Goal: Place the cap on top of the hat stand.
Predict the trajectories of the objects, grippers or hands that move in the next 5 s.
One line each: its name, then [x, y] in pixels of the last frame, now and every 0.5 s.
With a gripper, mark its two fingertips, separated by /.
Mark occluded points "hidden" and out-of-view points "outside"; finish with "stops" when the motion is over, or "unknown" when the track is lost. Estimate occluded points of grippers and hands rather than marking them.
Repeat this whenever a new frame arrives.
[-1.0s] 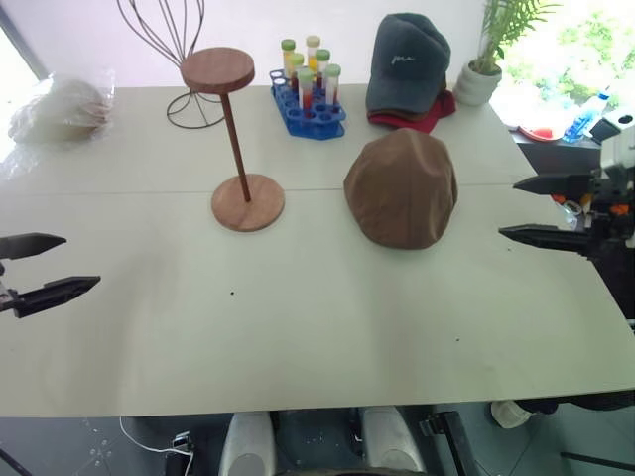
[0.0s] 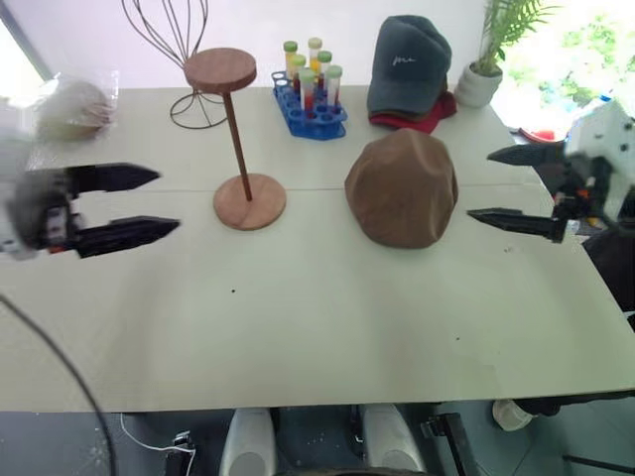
brown flat cap: [401, 188] [401, 188] [401, 188] [400, 187] [400, 173] [398, 113] [343, 35] [181, 30] [201, 90] [216, 103] [218, 103]
left gripper: [162, 175]/[182, 223] [244, 193]/[247, 244] [264, 191]/[266, 242] [265, 180]/[268, 230] [257, 164]/[264, 214] [224, 137]/[240, 184] [173, 110]/[200, 154] [94, 97]/[133, 139] [42, 59]/[84, 88] [82, 67]/[122, 102] [160, 72]/[199, 131]
right gripper: [486, 157]/[465, 212] [436, 200]/[407, 246] [417, 210]/[395, 252] [414, 197]/[399, 228] [411, 177]/[404, 194] [410, 113]/[404, 127] [371, 30]/[367, 42] [216, 0]/[216, 14] [222, 85]/[224, 98] [249, 104]/[250, 162] [397, 34]/[381, 85]

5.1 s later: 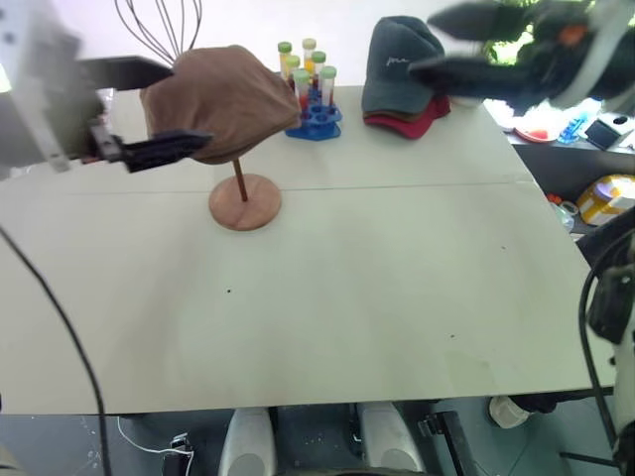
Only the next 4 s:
brown flat cap: [218, 103] [224, 98] [221, 91] [216, 88] [220, 88] [223, 92] [216, 103] [229, 109] [222, 111]
left gripper: [176, 72]/[214, 137] [215, 83]/[230, 138] [234, 91]/[236, 120] [223, 94]/[224, 107] [204, 86]/[203, 100] [197, 86]/[196, 104] [192, 110]/[189, 129] [185, 96]/[206, 162] [132, 147]/[172, 212]
right gripper: [427, 20]/[407, 69] [427, 33]/[424, 72] [423, 51]/[426, 91] [423, 58]/[418, 100] [414, 71]/[406, 111] [414, 73]/[405, 113] [416, 73]/[406, 113] [427, 71]/[414, 110] [410, 79]/[401, 116]

